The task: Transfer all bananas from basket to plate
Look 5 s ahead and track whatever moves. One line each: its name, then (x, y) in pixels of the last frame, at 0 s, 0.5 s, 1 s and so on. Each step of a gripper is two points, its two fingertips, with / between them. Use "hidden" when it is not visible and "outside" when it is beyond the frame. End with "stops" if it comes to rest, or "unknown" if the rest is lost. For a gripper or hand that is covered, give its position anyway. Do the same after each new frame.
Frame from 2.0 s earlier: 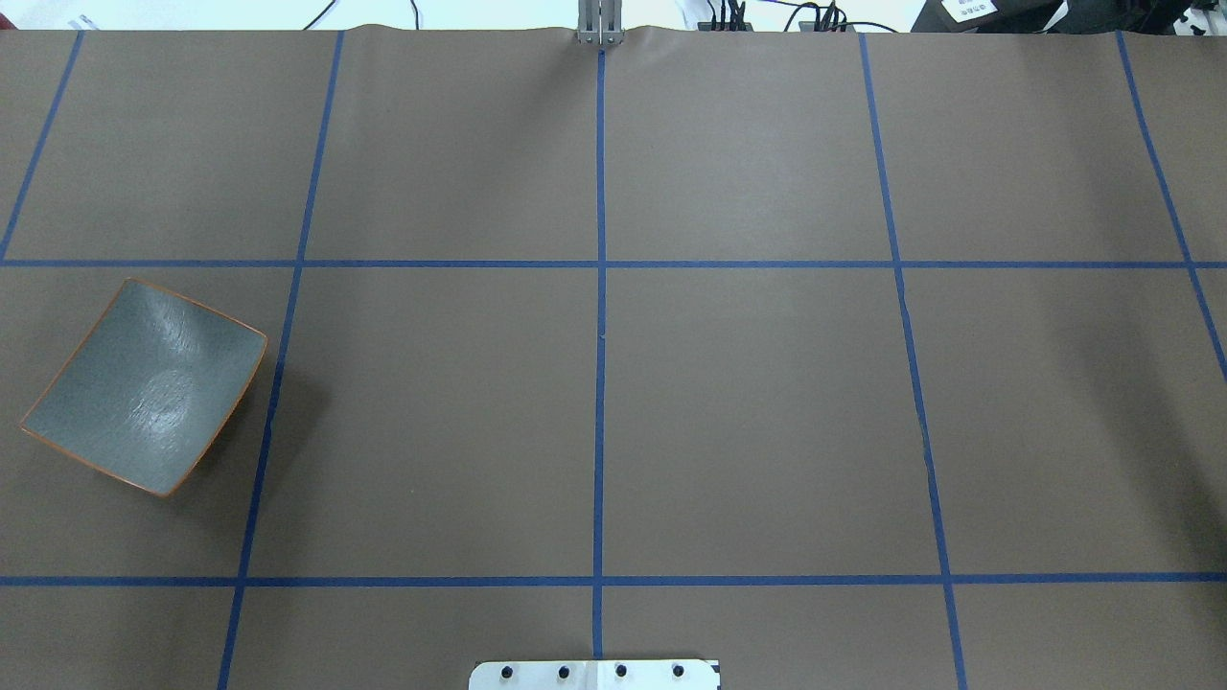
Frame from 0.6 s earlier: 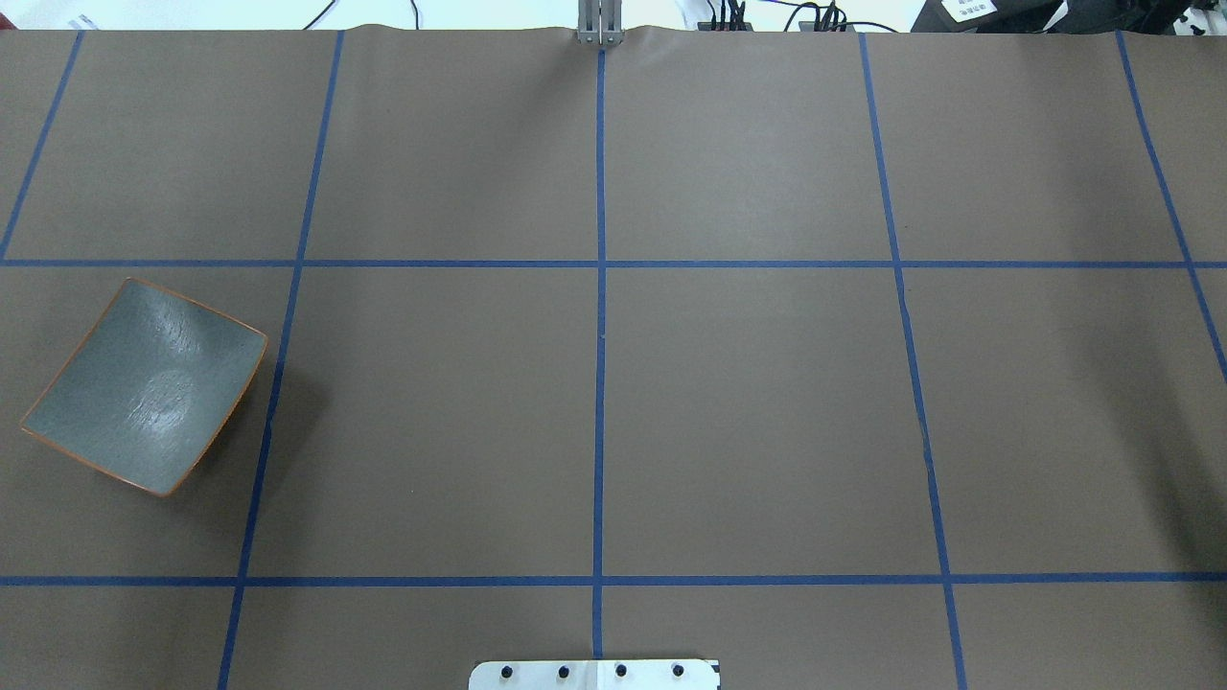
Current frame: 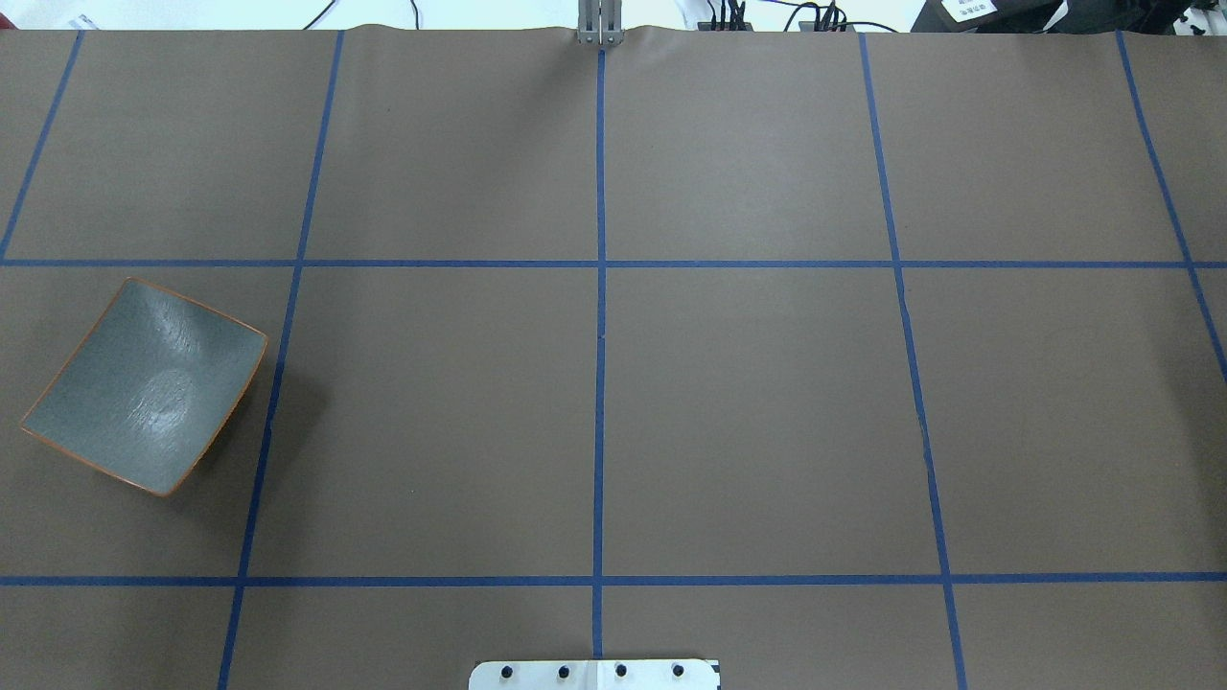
greenish-yellow banana: hidden hidden hidden hidden hidden hidden hidden (1204, 136) (1146, 117) (968, 125) (729, 154)
robot's left gripper: outside outside outside outside outside outside outside outside outside outside/(50, 156) (144, 144)/(200, 130)
robot's right gripper: outside outside outside outside outside outside outside outside (1183, 135)/(1210, 129) (973, 134)/(1002, 136) (722, 177)/(754, 183)

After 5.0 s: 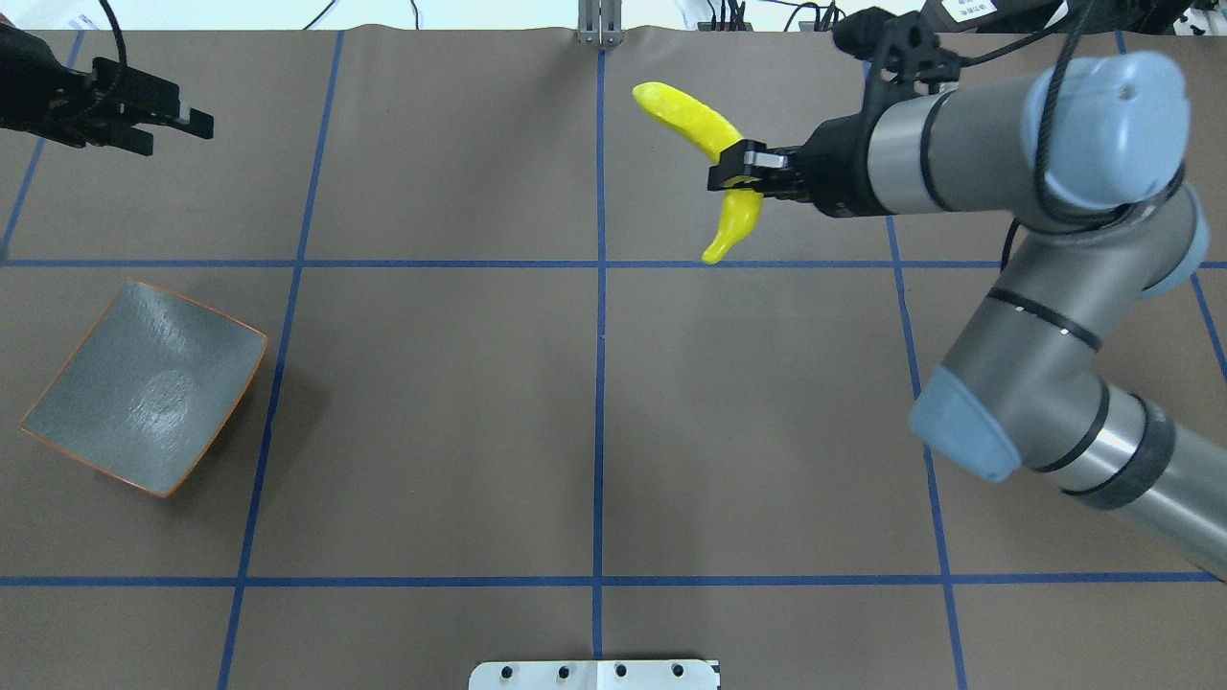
greenish-yellow banana: (715, 155) (639, 172) (563, 189) (523, 197) (523, 197) (523, 197) (521, 198) (473, 217) (355, 269) (205, 318) (144, 349)
robot's left gripper: (153, 145)/(209, 130) (302, 167)/(357, 114) (411, 201)/(460, 134) (475, 199)/(515, 117) (484, 201)/(523, 121) (510, 186)/(531, 145) (510, 182)/(527, 147) (481, 191)/(497, 158) (345, 253)/(362, 228) (182, 314)/(205, 299) (118, 338)/(146, 331)
robot's right gripper: (711, 181)/(743, 187) (576, 225)/(612, 231) (524, 223)/(561, 229) (511, 218)/(549, 225) (506, 214)/(544, 220) (502, 223)/(540, 230) (492, 234)/(550, 244) (536, 240)/(618, 255) (678, 209)/(751, 226) (792, 219)/(867, 220) (914, 236)/(986, 220)

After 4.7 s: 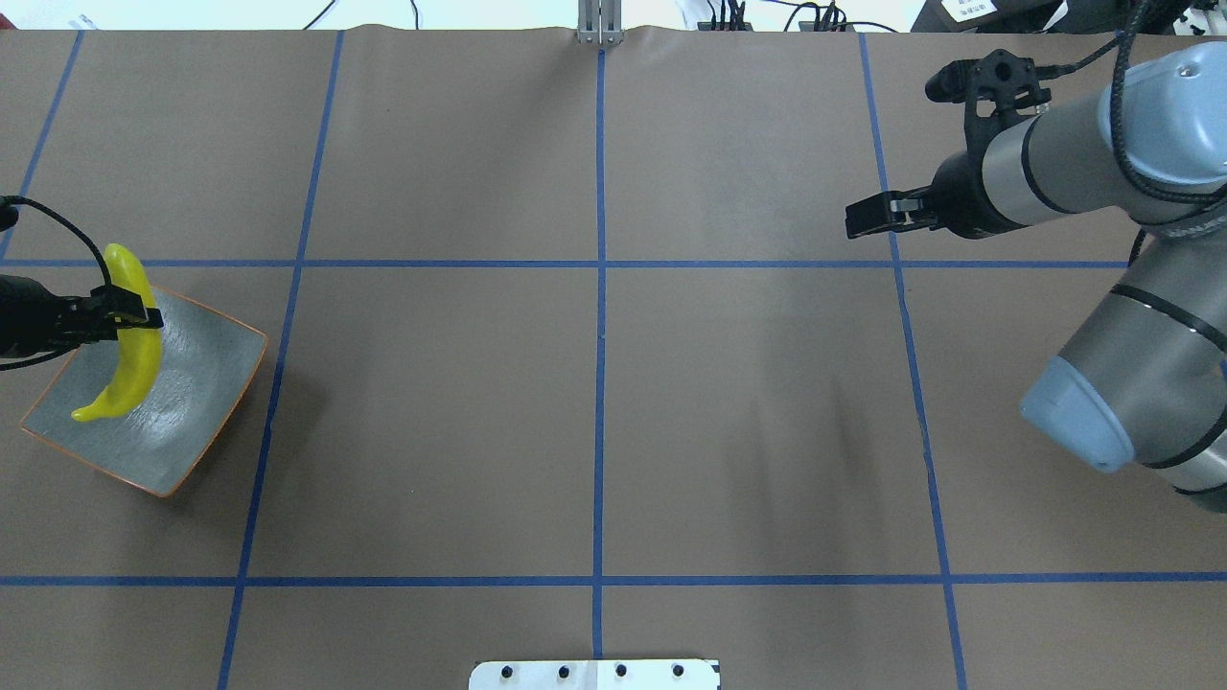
greenish-yellow banana: (130, 343) (158, 355) (166, 363) stops
robot's left gripper: (137, 329)/(163, 319) (116, 341)/(145, 336) (89, 337)/(152, 331) (80, 315)/(138, 314) (90, 311)/(144, 319) (83, 322)/(134, 336) (86, 325)/(136, 341) (84, 328)/(133, 344) stops
robot's right gripper: (851, 229)/(925, 220) (969, 247)/(1039, 224) (1074, 283)/(1139, 252) outside outside outside outside outside outside outside outside

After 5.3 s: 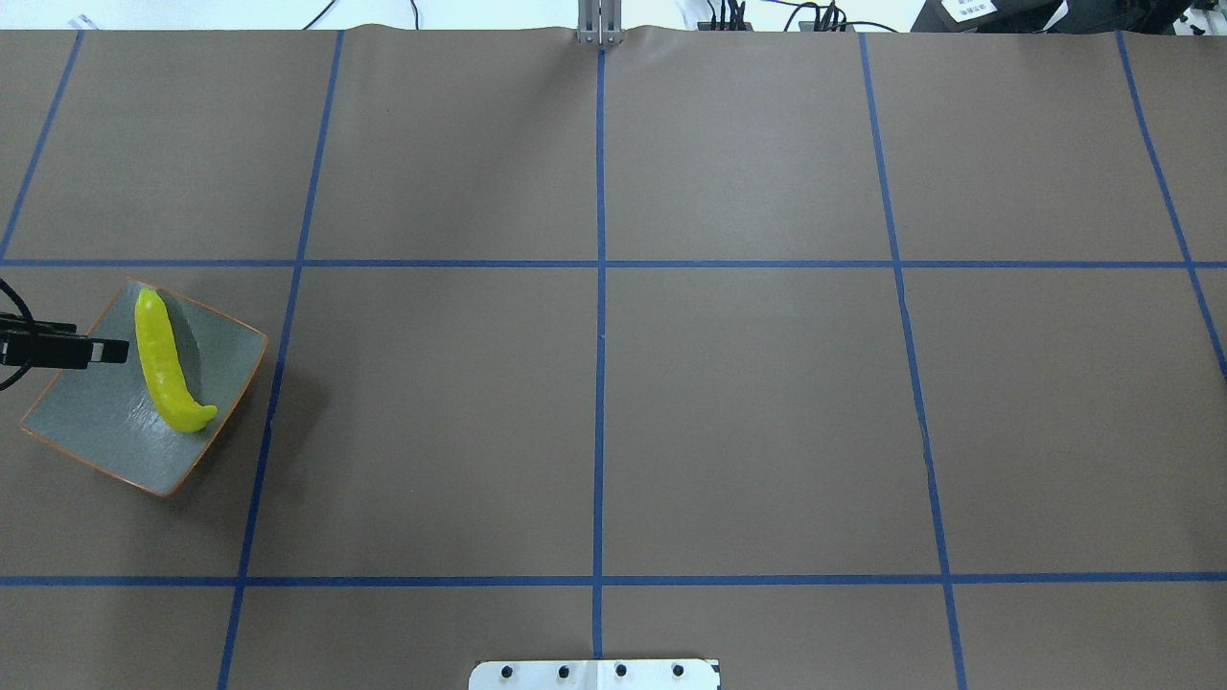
yellow banana with dark tip: hidden hidden hidden hidden hidden (644, 199) (564, 222) (527, 236) (522, 250) (521, 256) (513, 267)
robot's left gripper: (78, 335)/(127, 352) (79, 337)/(127, 353) (128, 308)/(173, 326) (264, 273)/(306, 279) (371, 276)/(414, 260) (410, 290)/(454, 272) (458, 334)/(504, 321) (482, 350)/(529, 340) (489, 349)/(533, 341) (497, 349)/(535, 341) (503, 347)/(538, 340)
robot's right gripper: outside outside outside (1148, 145)/(1181, 158) (882, 120)/(914, 139) (647, 168)/(684, 185) (559, 192)/(599, 208) (519, 207)/(561, 224) (512, 223)/(553, 239) (512, 228)/(552, 244) (505, 242)/(546, 258)

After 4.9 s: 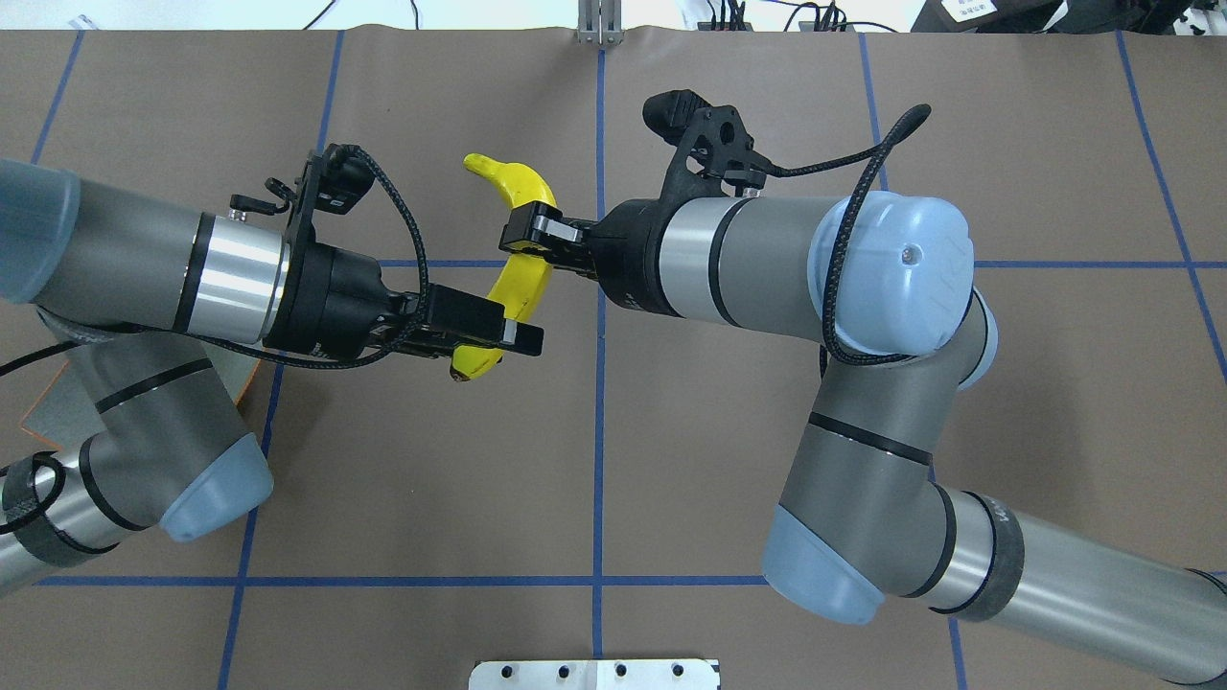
yellow banana with dark tip: (514, 264) (509, 273) (490, 268) (363, 272) (166, 296) (76, 341) (102, 372) (132, 385) stops
robot's left gripper: (501, 347)/(538, 340) (512, 344)/(534, 340) (499, 338)/(521, 332) (380, 337)/(400, 328) (179, 349)/(200, 335) (78, 409)/(103, 396) (80, 424)/(105, 414) (72, 422)/(119, 409) (70, 414)/(123, 400) (77, 406)/(130, 393) (81, 404)/(133, 391)
robot's right gripper: (506, 239)/(546, 254) (504, 245)/(545, 260) (512, 231)/(589, 258) (662, 203)/(734, 224) (806, 205)/(876, 212) (881, 210)/(948, 206) (983, 210)/(1046, 198) (1037, 210)/(1099, 197) (1137, 224)/(1192, 203) outside outside

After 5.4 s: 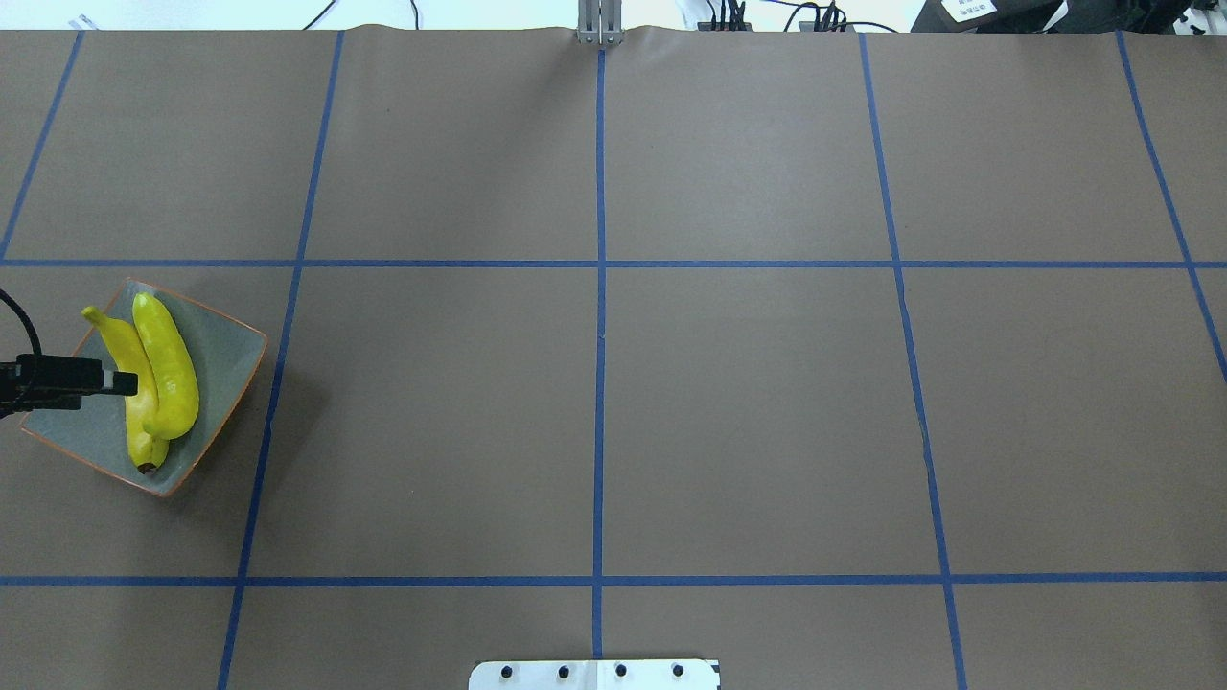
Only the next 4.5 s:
robot's left gripper: (85, 398)/(137, 386) (93, 392)/(145, 380) (101, 389)/(152, 377) (107, 386)/(157, 374) stops

